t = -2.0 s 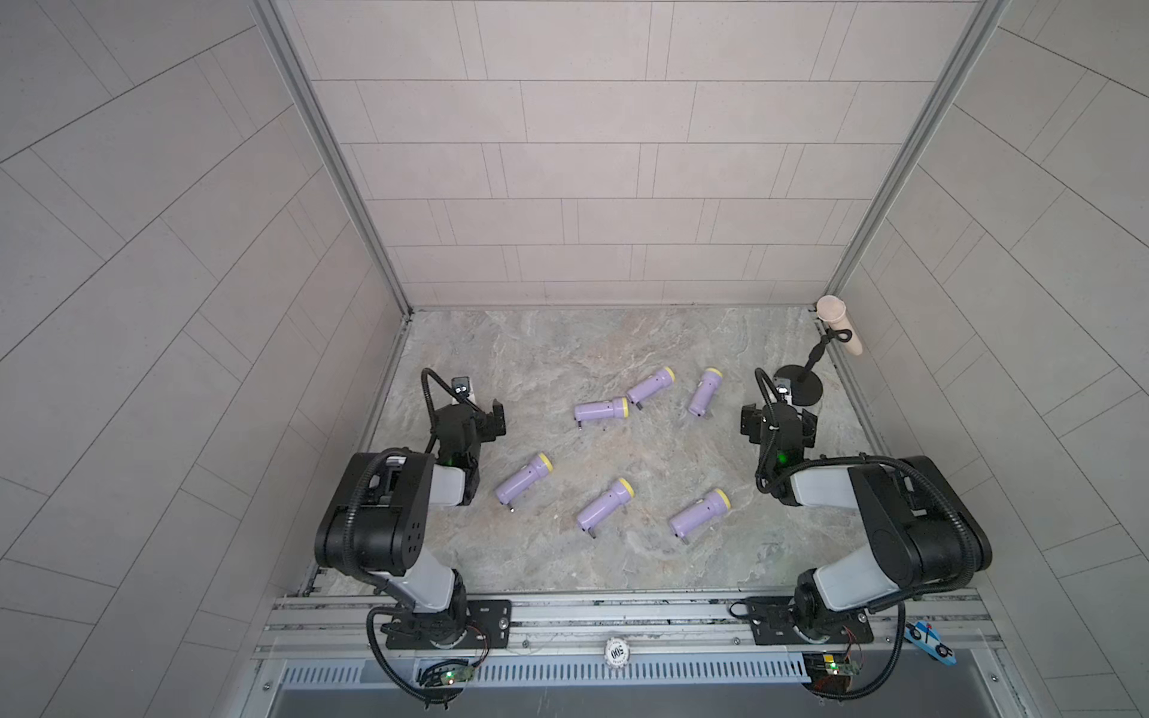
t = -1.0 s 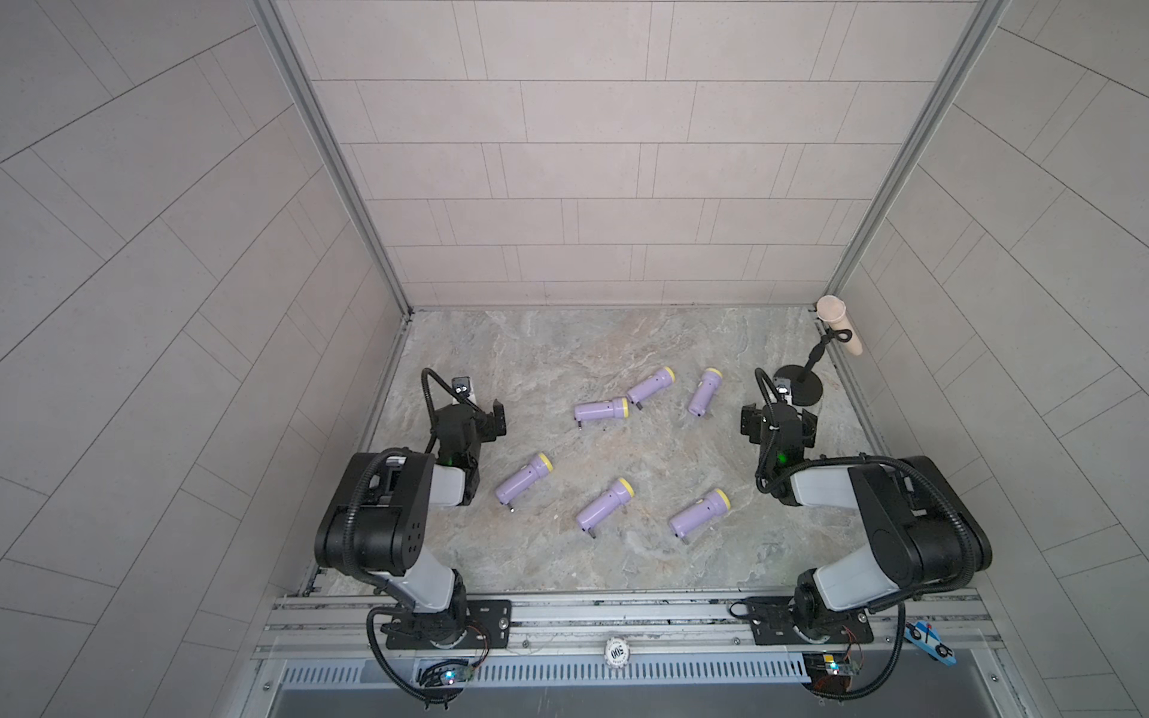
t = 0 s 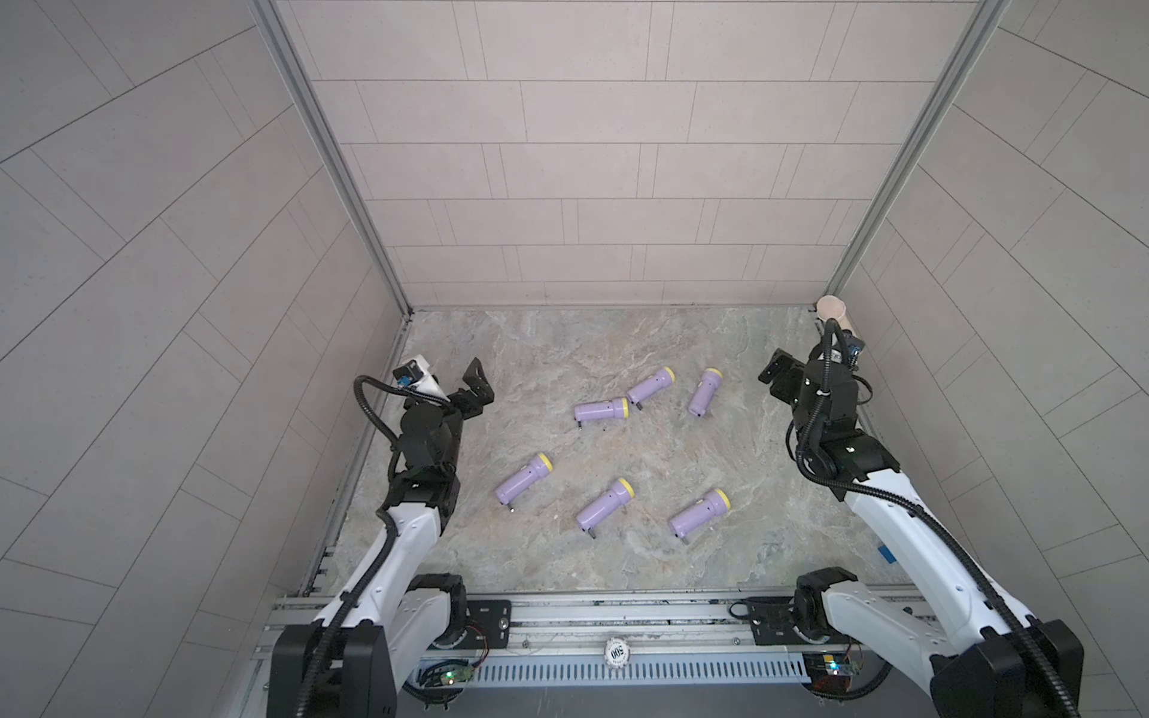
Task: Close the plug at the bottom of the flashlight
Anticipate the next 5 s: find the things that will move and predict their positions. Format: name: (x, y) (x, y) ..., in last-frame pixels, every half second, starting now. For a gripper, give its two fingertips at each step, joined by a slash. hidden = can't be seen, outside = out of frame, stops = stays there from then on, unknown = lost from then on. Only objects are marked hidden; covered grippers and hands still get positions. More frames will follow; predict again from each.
left gripper: (433, 377)/(476, 359) (456, 375)/(495, 365) (480, 380)/(516, 377) (508, 428)/(547, 427) (517, 463)/(558, 464) (506, 483)/(555, 484) (501, 485)/(552, 489) (498, 475)/(547, 484) stops
right gripper: (774, 354)/(821, 373) (729, 372)/(752, 395) (687, 391)/(691, 418) (669, 412)/(679, 439) (656, 422)/(670, 447) (650, 423)/(664, 450) (643, 429)/(656, 456) (635, 436)/(648, 463) stops

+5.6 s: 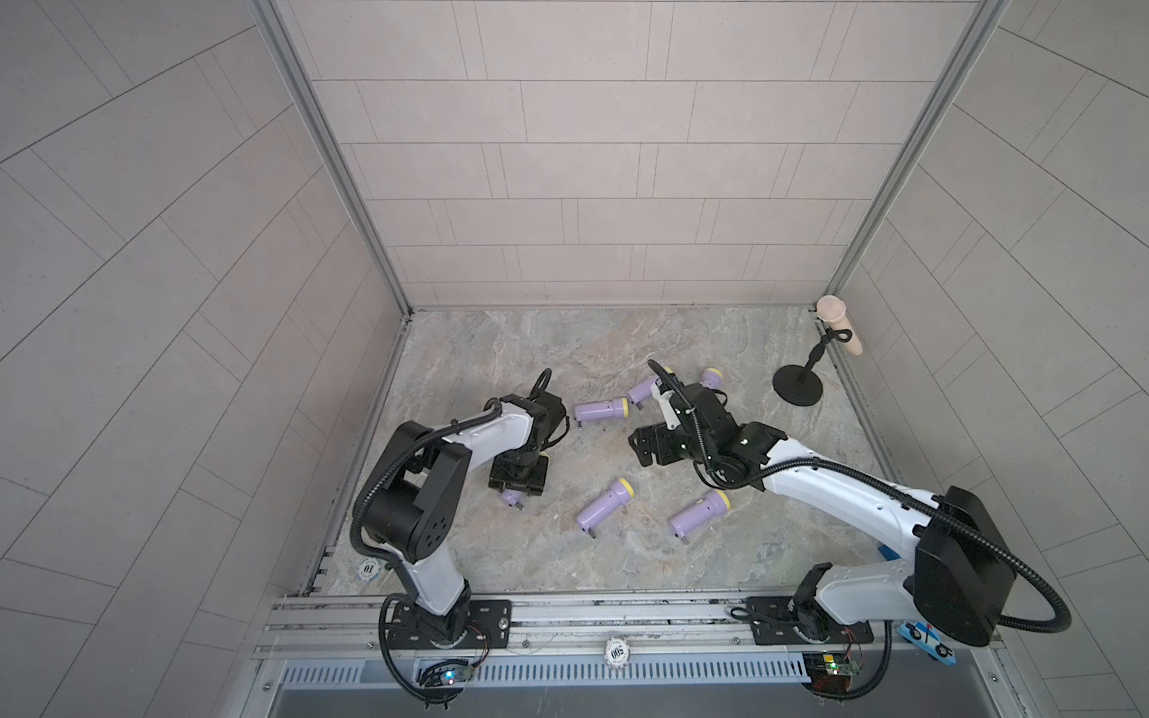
purple flashlight with yellow head: (524, 479) (523, 479) (524, 477) hidden hidden (564, 352) (579, 345) (591, 351) stops
left gripper: (503, 485)/(539, 492) (506, 485)/(536, 490) (509, 483)/(536, 488) (510, 470)/(537, 473) (519, 441)/(542, 444) (566, 382)/(566, 396) (600, 349)/(589, 368) (610, 353)/(600, 370) stops
right gripper: (628, 438)/(643, 463) (627, 441)/(641, 466) (625, 443)/(641, 468) (626, 444)/(644, 471) (631, 441)/(650, 471) (642, 421)/(662, 456) (642, 401)/(663, 438) (637, 386)/(652, 417) (630, 382)/(638, 407) (631, 377)/(630, 400) (632, 370)/(629, 390)

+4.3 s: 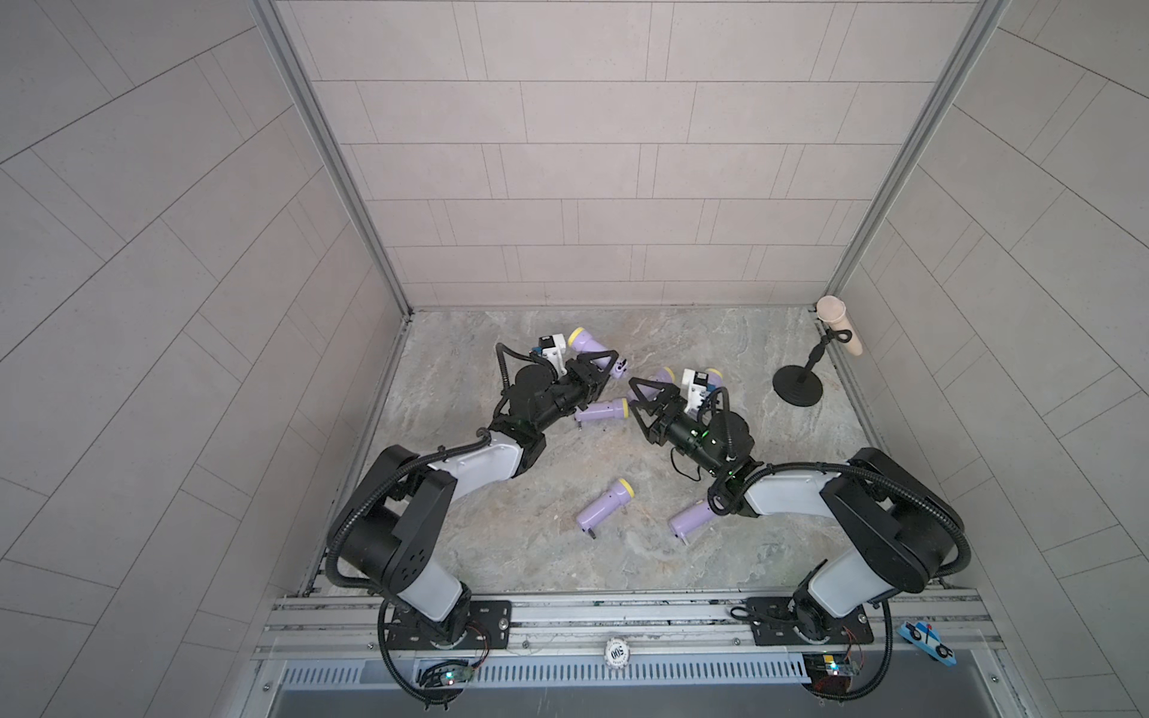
right gripper: (630, 381)/(630, 404) (631, 373)/(629, 394) (631, 367)/(628, 386) (630, 364)/(626, 381) (628, 364)/(625, 378) stops

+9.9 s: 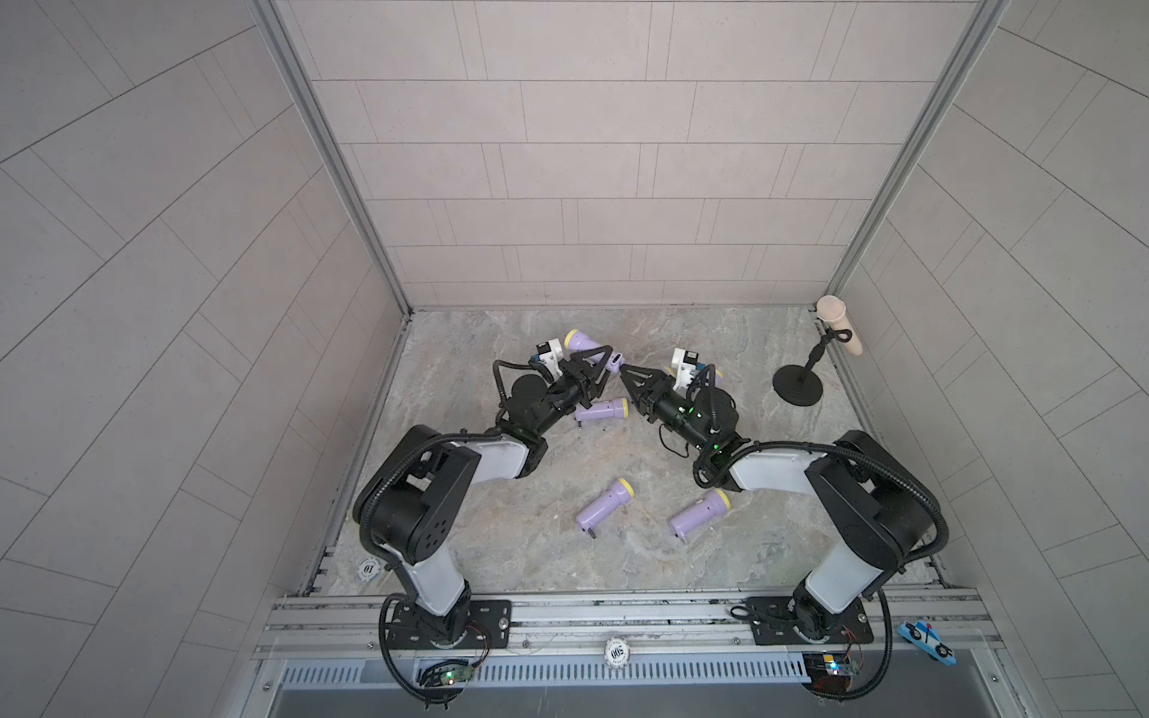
purple flashlight with yellow head: (594, 352) (594, 350) (578, 354) (546, 379) (510, 390) (499, 404) stops
left gripper: (610, 348)/(601, 366) (610, 346)/(601, 366) (598, 352)/(587, 372) (562, 382)/(546, 398) (528, 397)/(505, 406) (515, 411)/(488, 415) (513, 411)/(486, 413) stops
right gripper: (621, 366)/(619, 373) (634, 363)/(636, 372) (671, 355)/(680, 379) (677, 395)/(695, 431) (675, 420)/(698, 458) stops

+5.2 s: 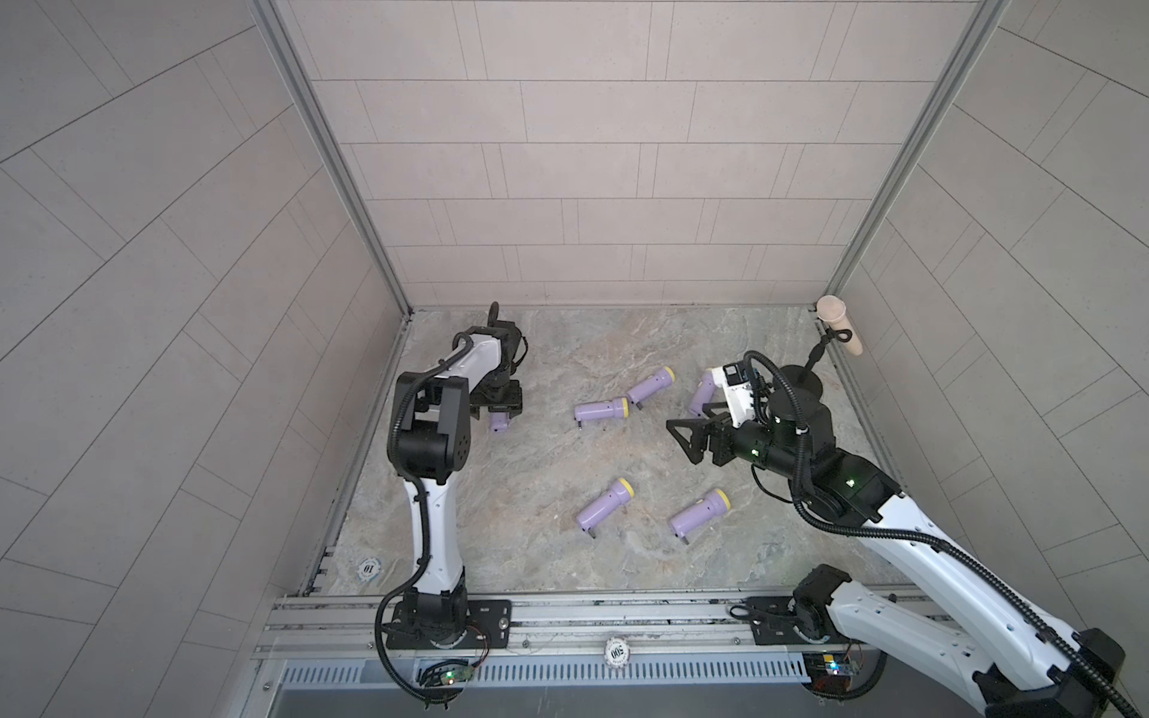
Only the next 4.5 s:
left gripper: (519, 411)/(478, 413) (521, 384)/(479, 386) (582, 420)/(549, 406) (588, 435)/(571, 405) (593, 436)/(582, 400) (593, 433)/(586, 398) stops

